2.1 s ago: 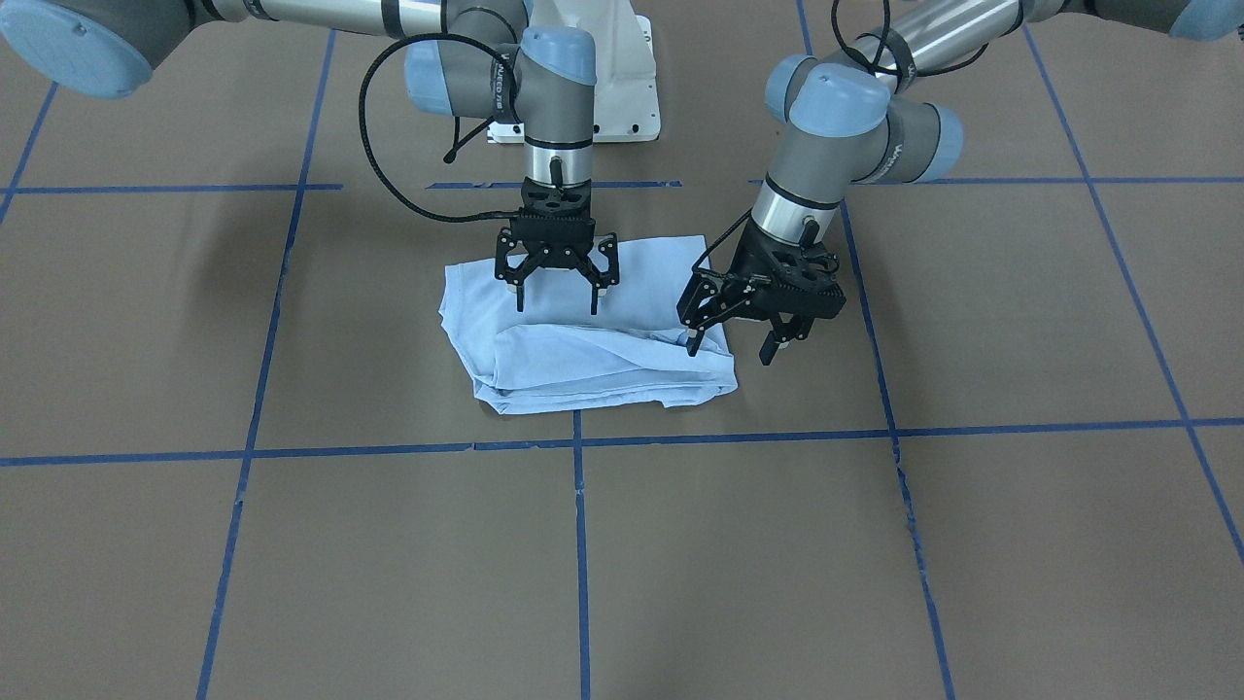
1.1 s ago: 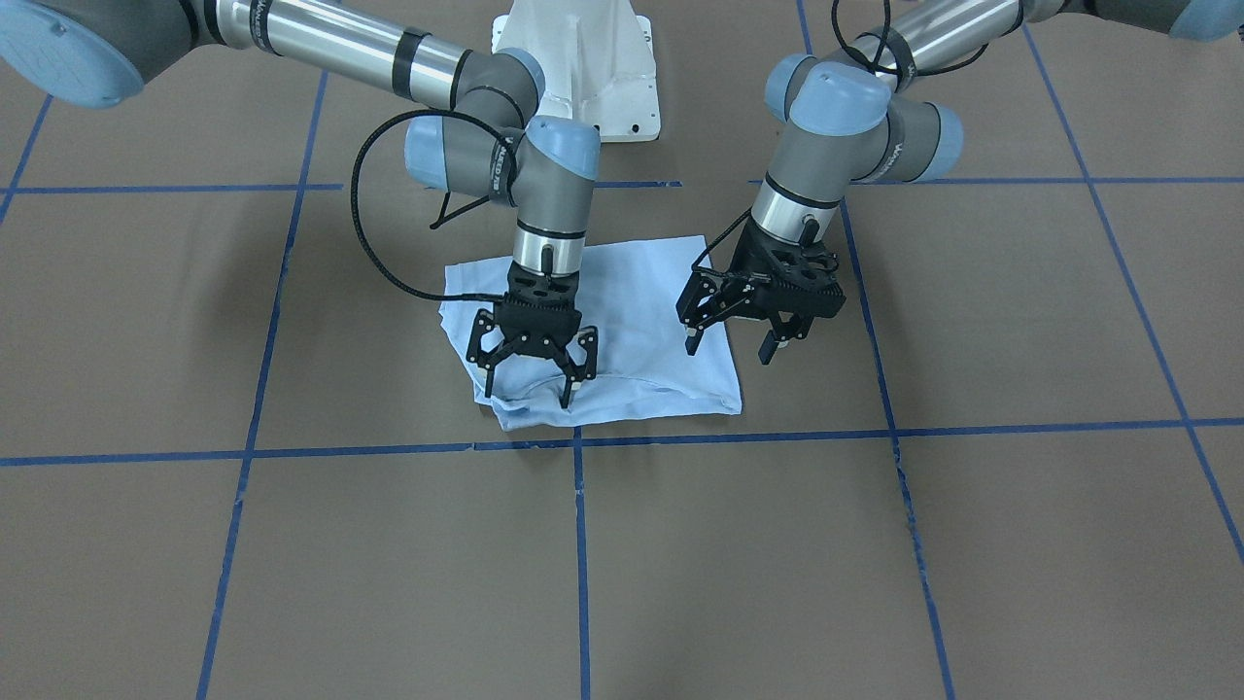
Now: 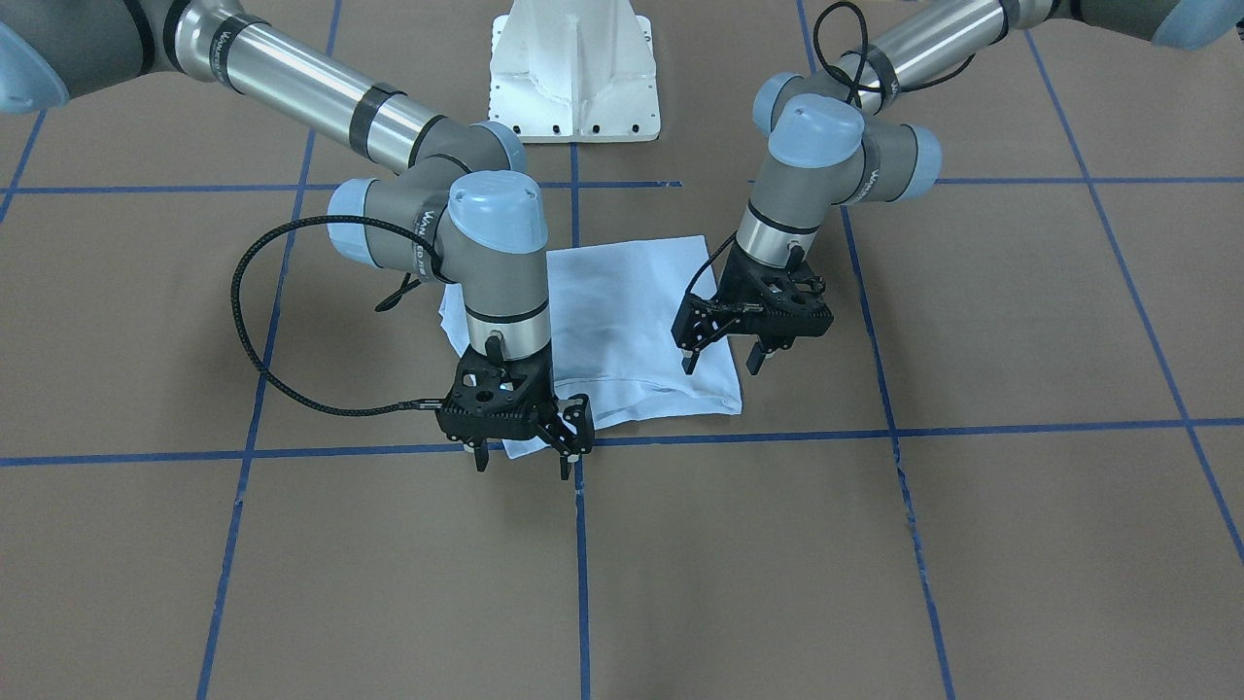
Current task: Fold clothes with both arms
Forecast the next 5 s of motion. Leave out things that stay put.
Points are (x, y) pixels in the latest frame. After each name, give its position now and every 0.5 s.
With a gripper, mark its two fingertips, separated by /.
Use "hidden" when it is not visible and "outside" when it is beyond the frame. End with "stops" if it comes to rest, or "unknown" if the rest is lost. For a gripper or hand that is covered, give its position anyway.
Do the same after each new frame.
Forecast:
light blue shirt: (593, 340) (595, 341) (597, 342) (599, 342) (614, 353) stops
robot's left gripper: (749, 372)/(688, 371) (714, 386)/(685, 391) (715, 390)/(686, 395) (709, 402)/(709, 402) (733, 423)/(733, 424) (755, 423)/(719, 424) (775, 416)/(708, 414) (775, 415)/(708, 414) (784, 407)/(717, 405) (896, 337)/(824, 327) (1174, 289)/(1079, 272)
robot's right gripper: (564, 476)/(488, 468) (552, 472)/(477, 465) (552, 472)/(477, 464) (550, 471)/(475, 463) (546, 471)/(471, 463) (568, 451)/(495, 445) (568, 431)/(498, 429) (508, 466)/(436, 462) (481, 466)/(405, 467) (345, 389)/(258, 395) (48, 320)/outside

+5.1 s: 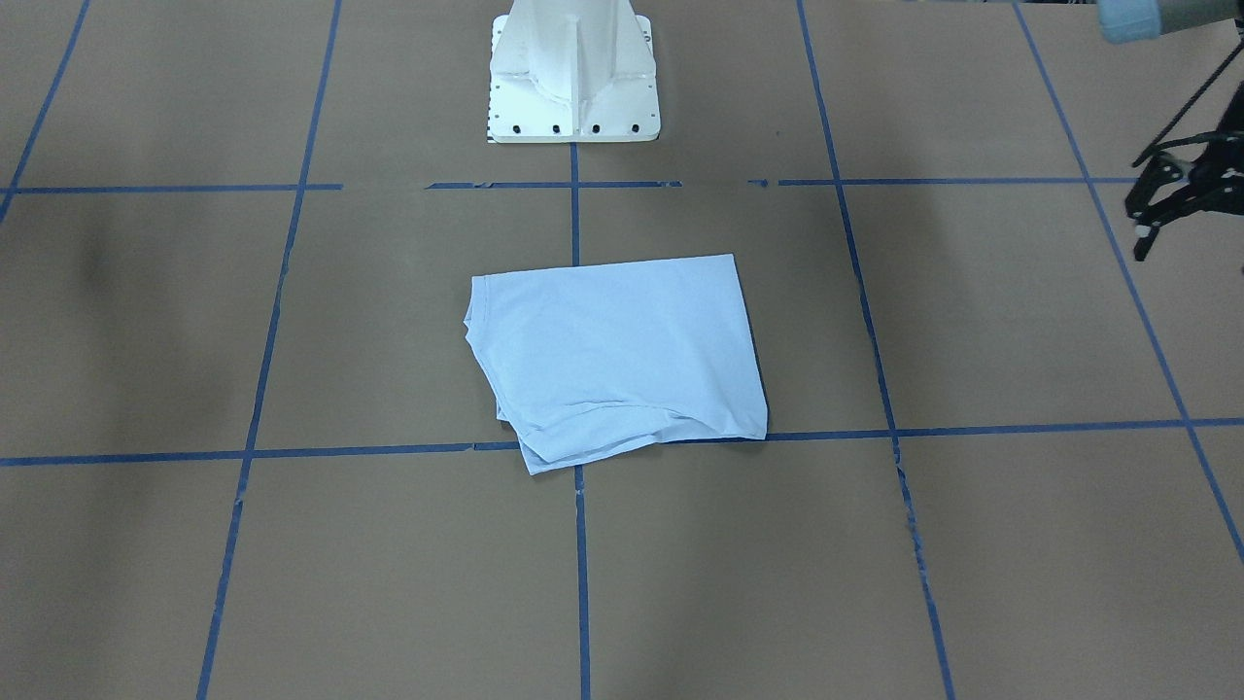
robot's left gripper: (1235, 278)/(1134, 260) outside outside/(1233, 233) outside/(1234, 240) outside/(1234, 241) outside/(1226, 211) outside/(1224, 202) outside/(1233, 201) stops

